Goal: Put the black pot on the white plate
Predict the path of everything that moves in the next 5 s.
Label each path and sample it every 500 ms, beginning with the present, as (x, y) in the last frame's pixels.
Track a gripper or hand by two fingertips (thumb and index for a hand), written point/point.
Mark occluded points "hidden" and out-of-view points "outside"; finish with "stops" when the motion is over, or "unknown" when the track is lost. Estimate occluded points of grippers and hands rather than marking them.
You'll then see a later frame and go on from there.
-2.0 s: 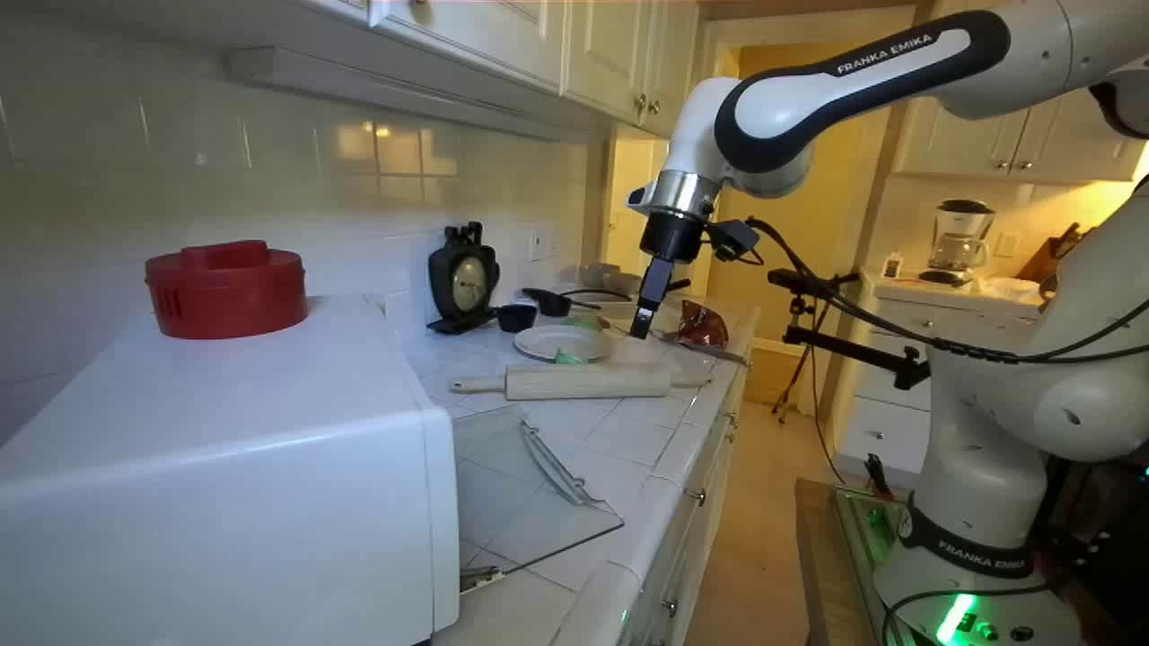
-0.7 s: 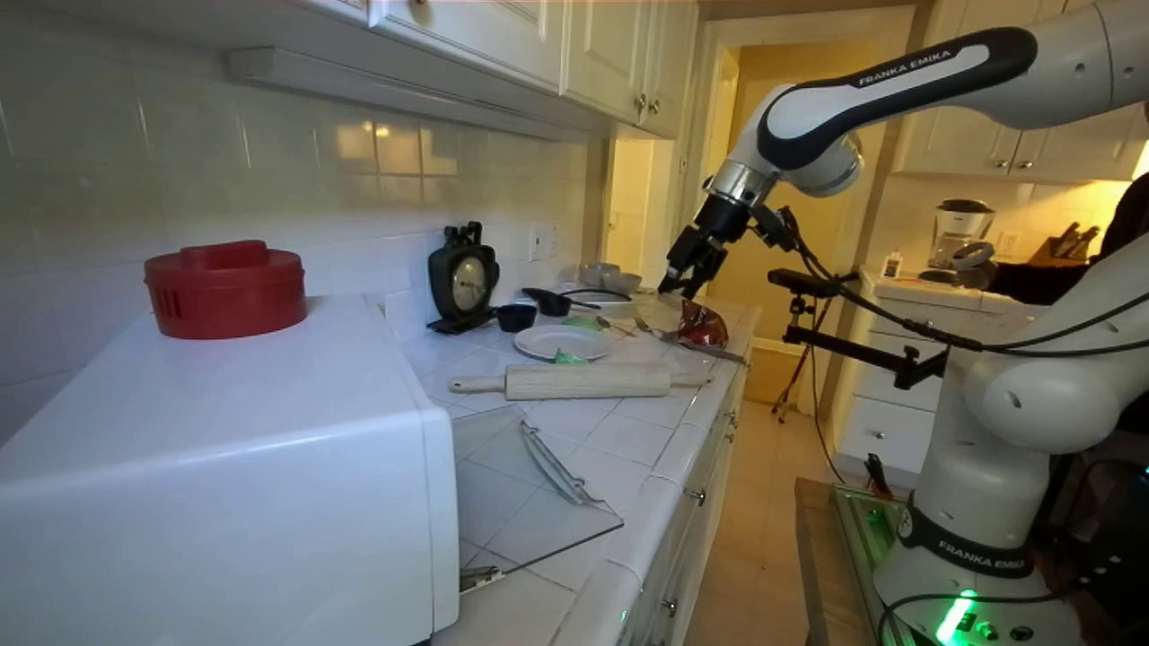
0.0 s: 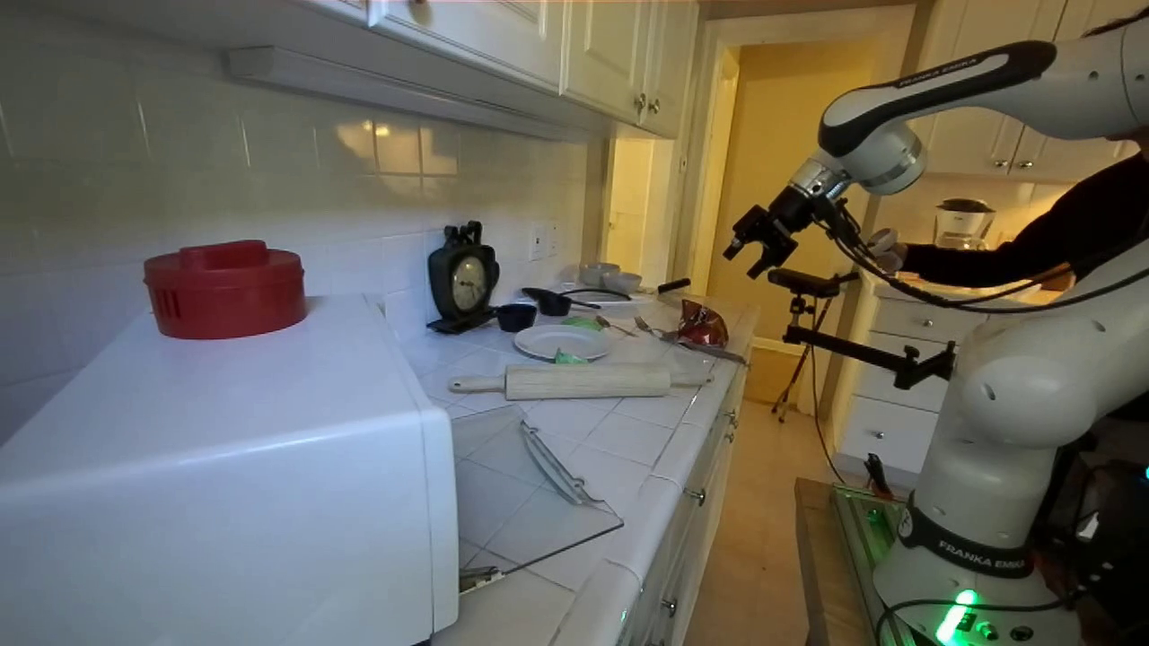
human hand: (883, 246)/(871, 257) (1029, 224)/(1013, 237) (1038, 242)/(1023, 255) (1005, 269)/(991, 278) outside outside outside outside outside outside outside
gripper: (750, 278)/(728, 260) (758, 252)/(736, 234) (754, 256)/(730, 239) (725, 262)/(706, 247) (698, 281)/(684, 267) (672, 287)/(655, 268) (657, 273)/(638, 249) (638, 266)/(619, 240) (616, 283)/(598, 255) (626, 289)/(608, 262) (627, 304)/(609, 277)

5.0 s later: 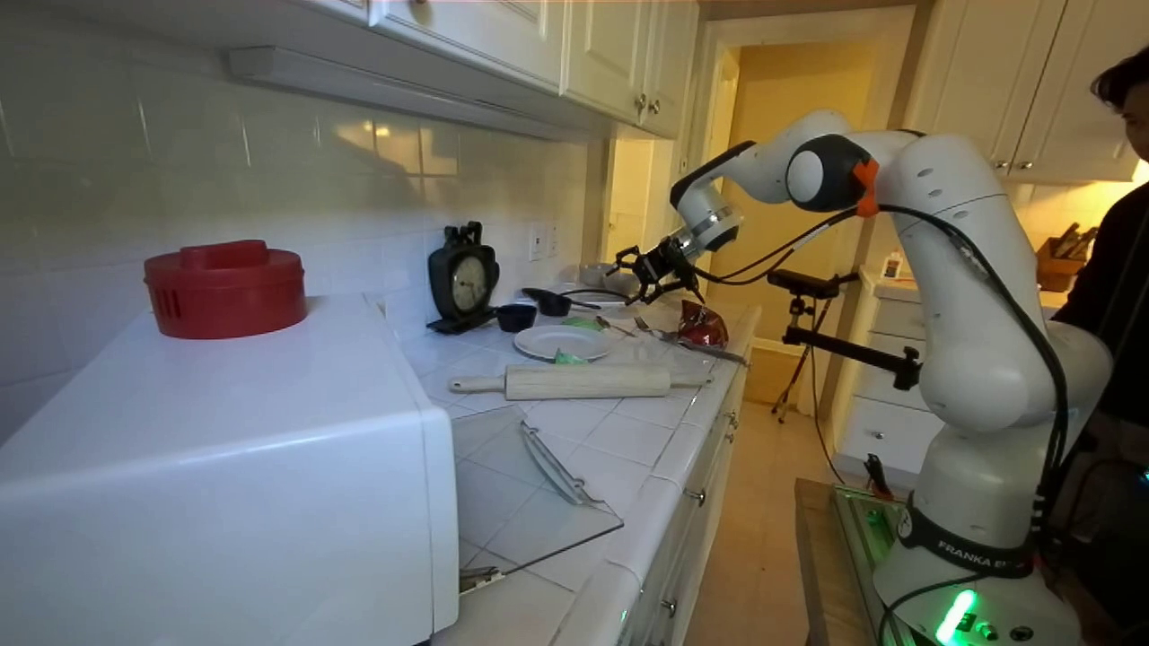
small black pot with metal handle: (560, 305) (560, 305) (560, 305) (560, 305) (560, 305) (556, 303) (555, 303) (573, 303) (588, 303) (580, 302) (560, 300)
human hand: outside outside (1036, 242)/(1027, 257) (1036, 259)/(1027, 272) (1032, 253)/(1023, 267) (1033, 253)/(1024, 268) (1052, 233)/(1036, 248) (1085, 205)/(1068, 220) (1117, 183)/(1099, 197) (1135, 178)/(1117, 192) outside
gripper: (627, 304)/(609, 277) (616, 304)/(598, 277) (615, 309)/(597, 282) (618, 317)/(599, 290) (605, 315)/(589, 294) (594, 307)/(588, 300) (591, 302)/(589, 300) (600, 293)/(598, 291) (625, 292)/(624, 290) (601, 283)/(599, 281) (586, 277)/(584, 276)

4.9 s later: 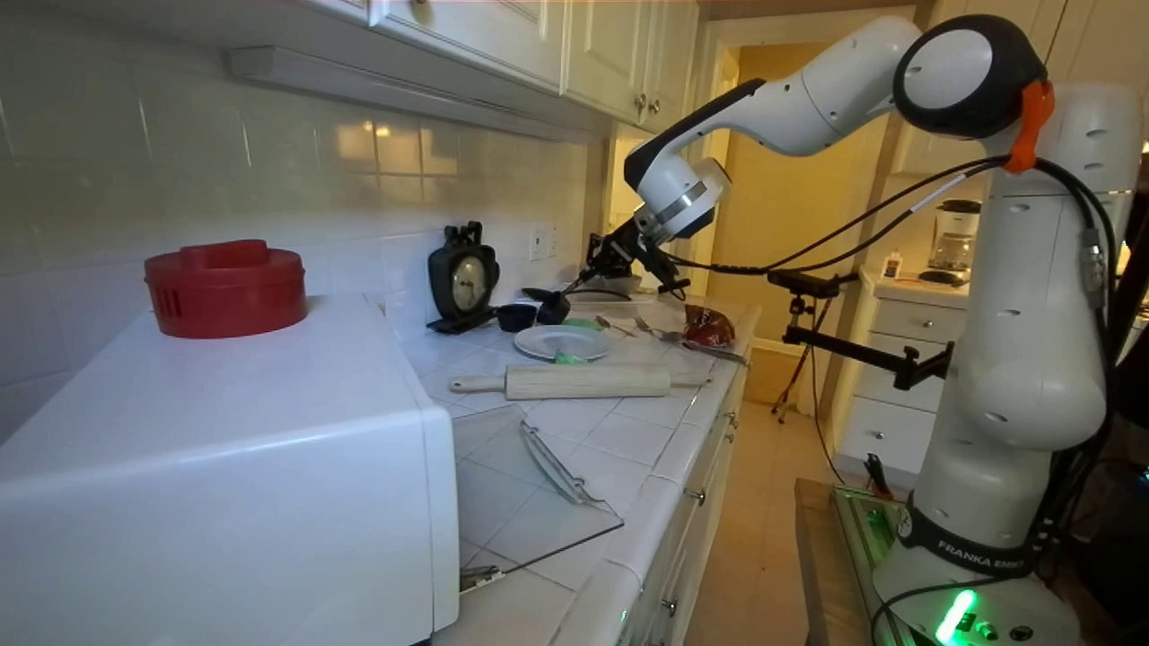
small black pot with metal handle: (558, 305) (571, 272) (553, 257) (544, 269) (542, 271) (554, 276) (548, 301) (522, 332) (540, 318) (564, 305) (566, 328)
gripper: (584, 280)/(582, 278) (600, 247)/(598, 245) (585, 239)/(584, 236) (576, 252)/(575, 249) (577, 250)/(575, 248) (593, 249)/(591, 247) (580, 285)/(578, 282) (551, 321)/(549, 319) (577, 295)/(575, 293) (597, 283)/(595, 281) (600, 309)/(598, 306)

